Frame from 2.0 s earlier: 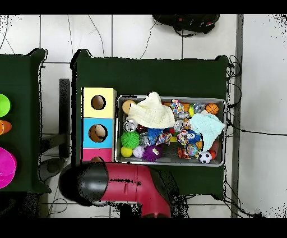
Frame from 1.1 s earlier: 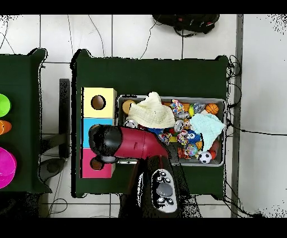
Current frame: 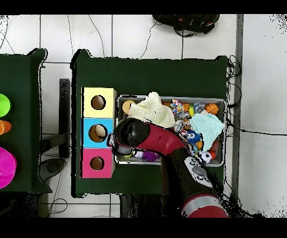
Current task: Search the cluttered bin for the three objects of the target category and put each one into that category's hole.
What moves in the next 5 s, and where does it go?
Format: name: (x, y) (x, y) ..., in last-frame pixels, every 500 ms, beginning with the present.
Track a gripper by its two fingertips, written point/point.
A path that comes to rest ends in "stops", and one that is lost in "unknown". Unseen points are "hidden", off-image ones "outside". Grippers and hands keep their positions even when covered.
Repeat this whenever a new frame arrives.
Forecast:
gripper: (112, 145)/(121, 146) (110, 145)/(119, 147) (111, 145)/(121, 146) (116, 129)/(126, 130) (122, 115)/(132, 114) (124, 108)/(134, 107) (136, 109)/(146, 109) (141, 115)/(151, 115) (135, 118)/(145, 118) (133, 124)/(142, 123) (133, 124)/(143, 124)

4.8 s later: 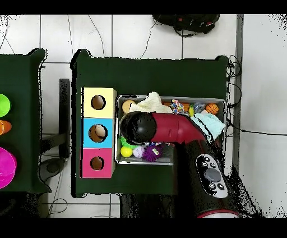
gripper: (133, 124)/(143, 124) (133, 125)/(142, 125) (128, 128)/(138, 127) (128, 128)/(138, 127) (128, 130)/(137, 129) (130, 131)/(139, 131) (134, 132)/(143, 132) (135, 132)/(144, 132) (138, 134)/(147, 135) (145, 132)/(154, 133) (154, 126)/(162, 127)

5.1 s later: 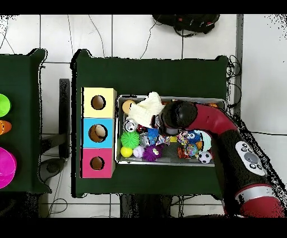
gripper: (158, 123)/(166, 124) (164, 115)/(173, 115) (168, 107)/(177, 107) (174, 100)/(183, 99) (191, 109)/(200, 106) (197, 129)/(206, 126) (181, 137)/(190, 133) (171, 138)/(179, 134) (166, 143)/(174, 139) (163, 140)/(170, 137) (166, 133)/(173, 130)

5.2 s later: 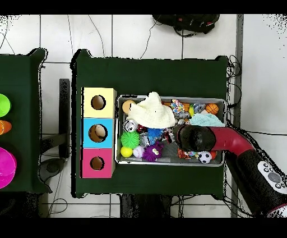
gripper: (167, 133)/(174, 130) (165, 132)/(172, 128) (163, 128)/(171, 124) (165, 116)/(172, 112) (173, 106)/(180, 101) (177, 108)/(184, 103) (175, 113)/(183, 107) (173, 114)/(180, 108) (172, 112)/(179, 107) (172, 110)/(180, 105) (177, 107)/(184, 102)

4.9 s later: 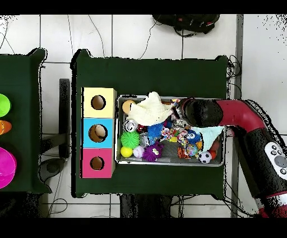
crushed silver can: (179, 123) (179, 123) (179, 123) (179, 123) (179, 123) (179, 123) (179, 123) (178, 124) (175, 125) (176, 130) (178, 130)
gripper: (175, 108)/(182, 103) (179, 106)/(186, 101) (180, 106)/(187, 101) (180, 109)/(187, 104) (176, 114)/(183, 110) (181, 127)/(188, 122) (200, 138)/(207, 133) (196, 133)/(202, 127) (174, 132)/(179, 126) (176, 136)/(182, 130) (177, 140)/(183, 134)

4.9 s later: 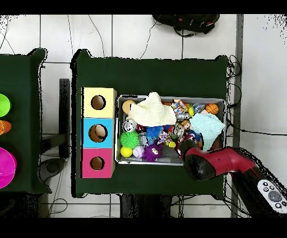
gripper: (177, 139)/(183, 133) (172, 140)/(177, 135) (169, 139)/(175, 133) (169, 139)/(175, 133) (169, 138)/(175, 132) (168, 136)/(175, 132) (172, 136)/(179, 133) (173, 136)/(181, 133) (174, 134)/(182, 132) (179, 134)/(179, 134) (179, 134)/(179, 134)

